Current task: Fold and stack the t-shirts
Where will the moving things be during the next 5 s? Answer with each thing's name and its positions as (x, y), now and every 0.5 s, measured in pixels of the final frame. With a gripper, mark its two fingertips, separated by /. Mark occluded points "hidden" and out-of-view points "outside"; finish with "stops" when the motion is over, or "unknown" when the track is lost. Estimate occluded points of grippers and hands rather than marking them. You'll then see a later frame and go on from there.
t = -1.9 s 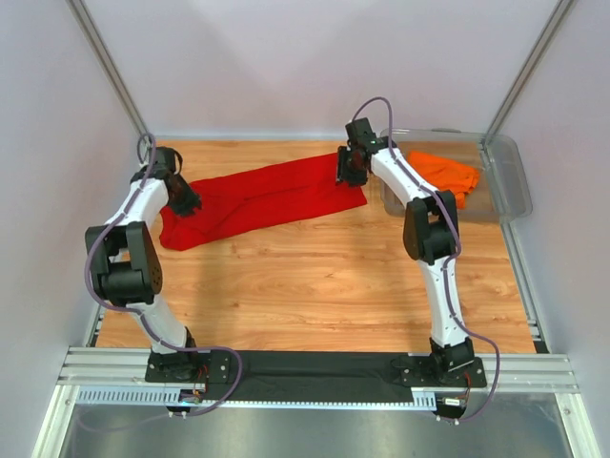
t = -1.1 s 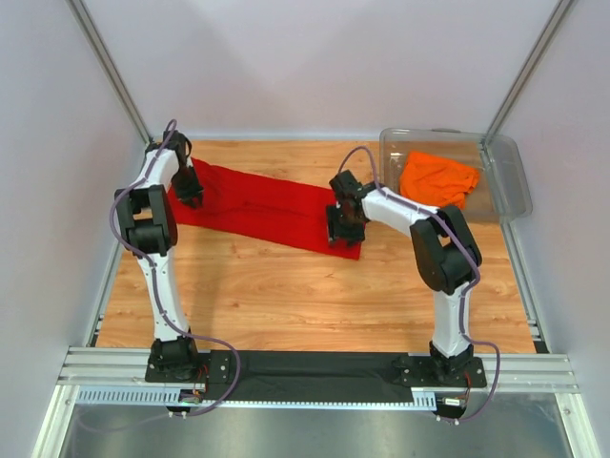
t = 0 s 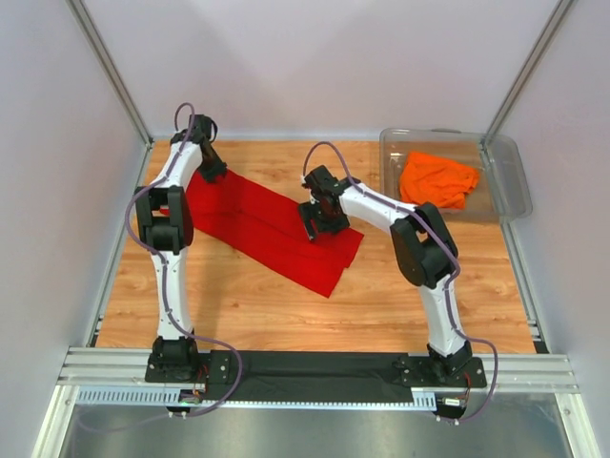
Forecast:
red t-shirt: (260, 224) (270, 254) (273, 263) (274, 266) (275, 261) (276, 243) (276, 239) (276, 239) (276, 239) (276, 239) (276, 230)
robot's left gripper: (218, 183)/(224, 179) (256, 183)/(262, 180) (268, 182)/(278, 181) (233, 254)/(249, 249) (255, 216)/(269, 214) (260, 205)/(276, 204) (227, 298)/(243, 291) (233, 313)/(244, 304) (226, 318)/(237, 310) (236, 313)/(236, 313) (236, 292)/(236, 292)
robot's right gripper: (313, 242)/(334, 235) (293, 300)/(318, 295) (298, 278)/(326, 274) (325, 296)/(349, 292) (327, 287)/(354, 284) (320, 276)/(347, 276) (309, 315)/(328, 318) (308, 313)/(325, 317) (306, 313)/(322, 318) (308, 314)/(318, 317) (316, 304)/(316, 304)

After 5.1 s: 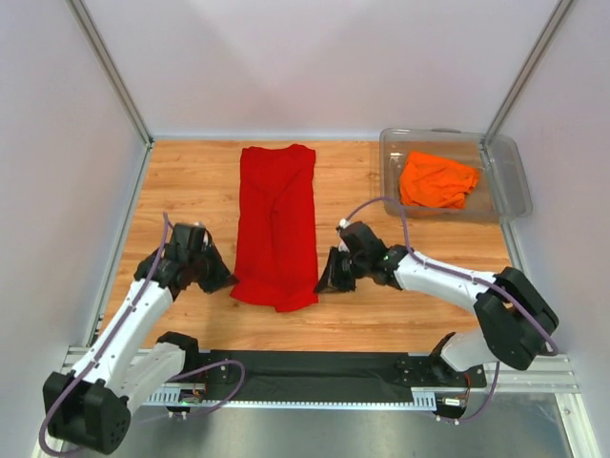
red t-shirt: (276, 228) (276, 204) (276, 201) (276, 201) (277, 203) (279, 212) stops
robot's left gripper: (237, 281)/(237, 281) (239, 221)/(239, 221) (245, 207)/(245, 207) (227, 198)/(232, 195) (259, 232)/(261, 231) (250, 250)/(255, 246) (254, 213)/(256, 212) (232, 210)/(241, 205) (230, 281)/(240, 271) (233, 278)/(240, 265) (237, 269)/(240, 257)
robot's right gripper: (314, 292)/(314, 292) (305, 216)/(305, 216) (308, 207)/(308, 207) (320, 189)/(335, 195) (295, 220)/(296, 221) (316, 254)/(317, 254) (302, 206)/(306, 209) (322, 194)/(330, 199) (306, 260)/(327, 269) (302, 261)/(317, 276) (307, 256)/(317, 272)

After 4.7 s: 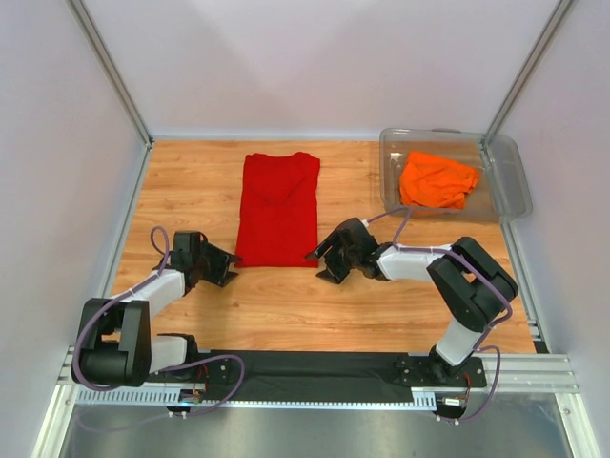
red t-shirt: (278, 211) (278, 211) (278, 211) (279, 228) (281, 249) (280, 244) (281, 228) (283, 219) stops
robot's left gripper: (236, 272)/(240, 258) (238, 266)/(240, 258) (239, 261)/(239, 261) (236, 272)/(236, 272) (233, 301)/(233, 301) (229, 248)/(229, 248) (242, 195)/(242, 195) (242, 166)/(249, 162) (254, 189)/(259, 187) (260, 192)/(265, 190) (237, 172)/(255, 172)
robot's right gripper: (306, 258)/(317, 273) (308, 255)/(316, 271) (313, 261)/(314, 263) (320, 275)/(320, 275) (322, 303)/(322, 303) (322, 241)/(322, 241) (317, 206)/(317, 206) (327, 180)/(334, 186) (314, 181)/(318, 182) (317, 199)/(325, 202) (333, 186)/(354, 188)

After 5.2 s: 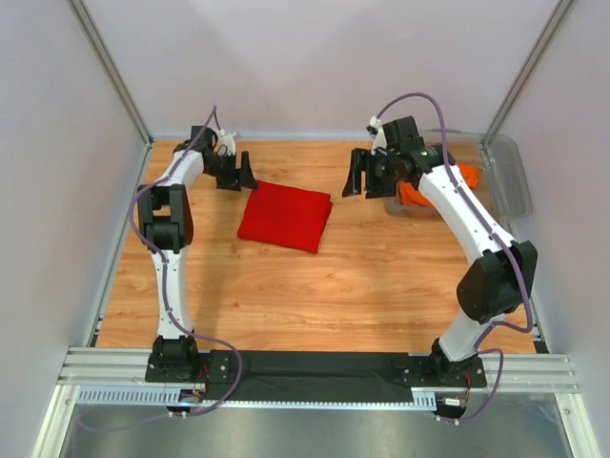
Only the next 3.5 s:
red t-shirt: (284, 216) (287, 218) (261, 203) (222, 183) (195, 168) (187, 164) stops
robot's left gripper: (242, 189)/(258, 188) (261, 198)/(273, 196) (234, 187)/(234, 187) (194, 163)/(194, 163) (170, 147)/(170, 147) (159, 139)/(164, 141) (167, 132)/(197, 138) (231, 260)/(255, 257)
robot's right gripper: (345, 194)/(366, 196) (348, 211)/(368, 213) (352, 233)/(371, 236) (352, 237)/(370, 241) (347, 234)/(364, 238) (345, 233)/(362, 236) (359, 243)/(378, 250) (367, 287)/(385, 296)

